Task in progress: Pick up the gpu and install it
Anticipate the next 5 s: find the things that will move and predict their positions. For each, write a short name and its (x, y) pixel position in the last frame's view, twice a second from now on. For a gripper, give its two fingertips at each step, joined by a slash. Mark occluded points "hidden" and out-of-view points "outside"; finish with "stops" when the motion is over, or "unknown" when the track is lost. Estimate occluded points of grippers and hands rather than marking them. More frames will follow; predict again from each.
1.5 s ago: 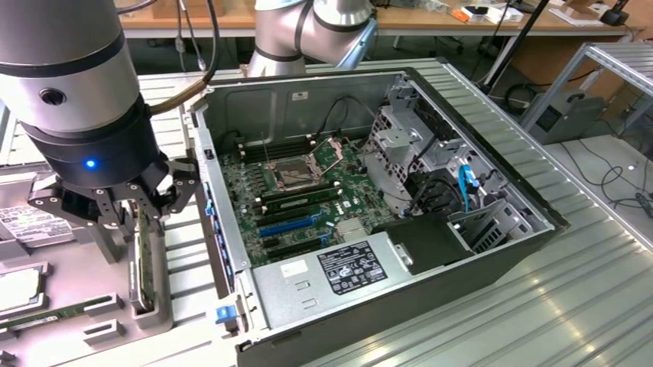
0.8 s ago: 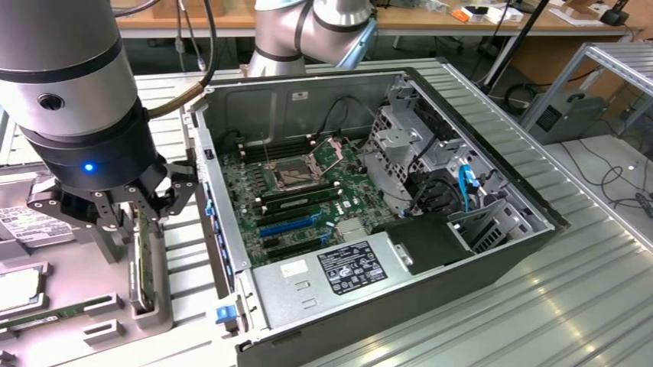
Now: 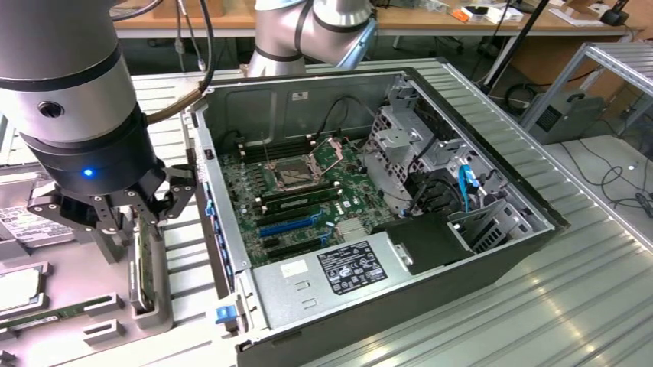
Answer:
gripper: (157, 234)/(131, 238) (157, 235)/(131, 240) (156, 237)/(130, 241) (155, 239)/(129, 244) (151, 240)/(125, 245) (148, 238)/(123, 243) (144, 238)/(119, 242) (140, 241)/(115, 245) (138, 242)/(113, 246) stops

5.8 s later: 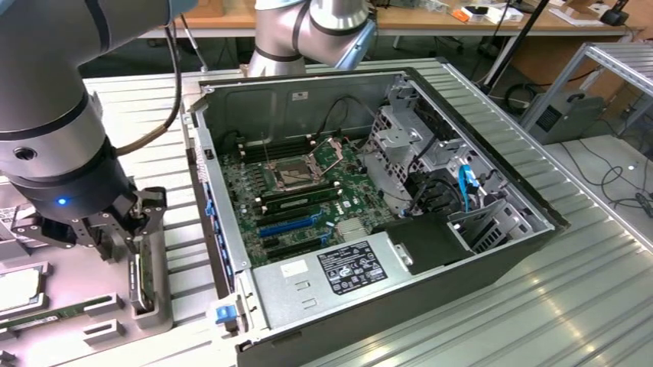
gripper: (134, 248)/(110, 252) (147, 248)/(123, 253) (148, 250)/(125, 254) (149, 252)/(126, 257) (151, 255)/(128, 259) (151, 256)/(128, 260) (147, 257)/(133, 260) (147, 257)/(133, 260) (147, 257)/(133, 260) (146, 253)/(131, 256) (145, 251)/(130, 254)

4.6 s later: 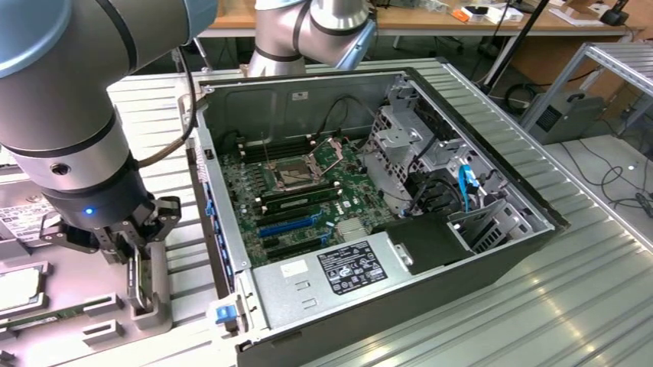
graphics card: (141, 259) (139, 256) (138, 255) (138, 254) (138, 252) (137, 250) (136, 247) (136, 245) (131, 239) stops
gripper: (145, 253)/(130, 256) (145, 251)/(130, 254) (144, 249)/(129, 252) (144, 247)/(129, 250) (144, 246)/(129, 248) (143, 243)/(127, 246) (142, 239)/(127, 241) (141, 236)/(126, 238) (139, 229)/(123, 232) stops

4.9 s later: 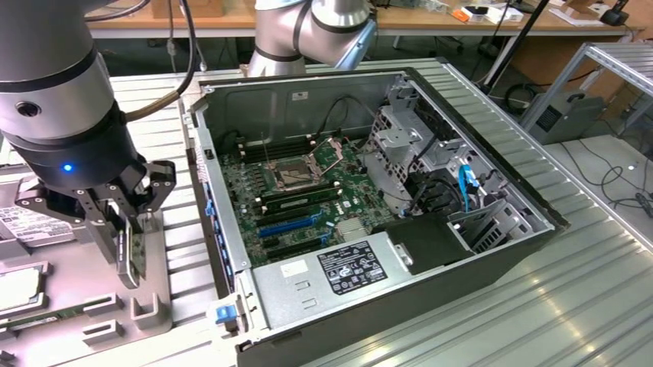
graphics card: (130, 236) (128, 235) (127, 234) (126, 232) (125, 229) (123, 226) (121, 223) (118, 218) (116, 214) (114, 210) (112, 206)
gripper: (137, 227)/(121, 230) (137, 229)/(120, 232) (136, 227)/(119, 229) (134, 223)/(117, 226) (133, 220)/(115, 223) (131, 216)/(114, 219) (129, 212)/(111, 215) (127, 206)/(108, 209) (125, 202)/(106, 205) (122, 196)/(103, 199) (120, 191)/(101, 194)

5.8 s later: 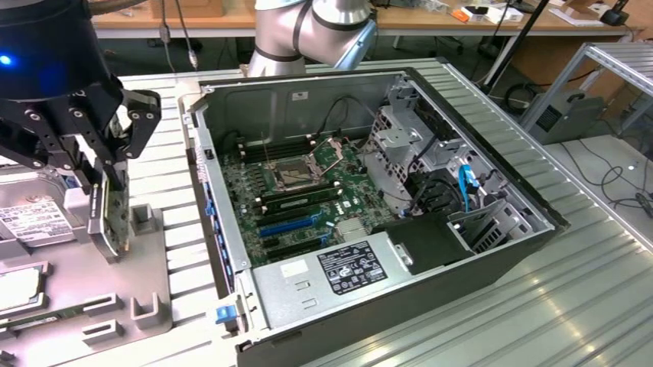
graphics card: (108, 199) (105, 192) (102, 186) (99, 180) (96, 175) (93, 168) (90, 162) (88, 155) (84, 148) stops
gripper: (117, 183)/(96, 186) (114, 177)/(93, 180) (111, 170)/(90, 173) (108, 163)/(86, 165) (105, 156)/(83, 159) (102, 151)/(80, 153) (99, 143)/(76, 145) (96, 136)/(72, 138) (92, 128)/(68, 130) stops

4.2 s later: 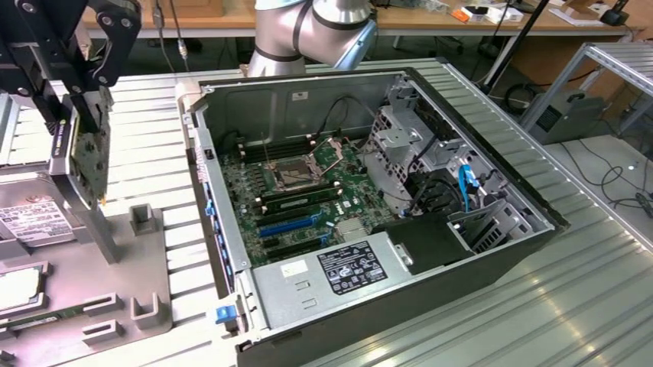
graphics card: (83, 145) (83, 144) (91, 143) (110, 140) (125, 138) (138, 136) (150, 134) (162, 132) (174, 129) (186, 127) (201, 125)
gripper: (91, 124)/(66, 126) (91, 123)/(66, 125) (100, 122)/(76, 124) (117, 120)/(93, 122) (132, 119)/(109, 121) (146, 117)/(123, 119) (158, 116)/(136, 118) (175, 114)/(153, 116) (184, 113)/(163, 115) (195, 112)/(175, 114) (208, 111)/(188, 112)

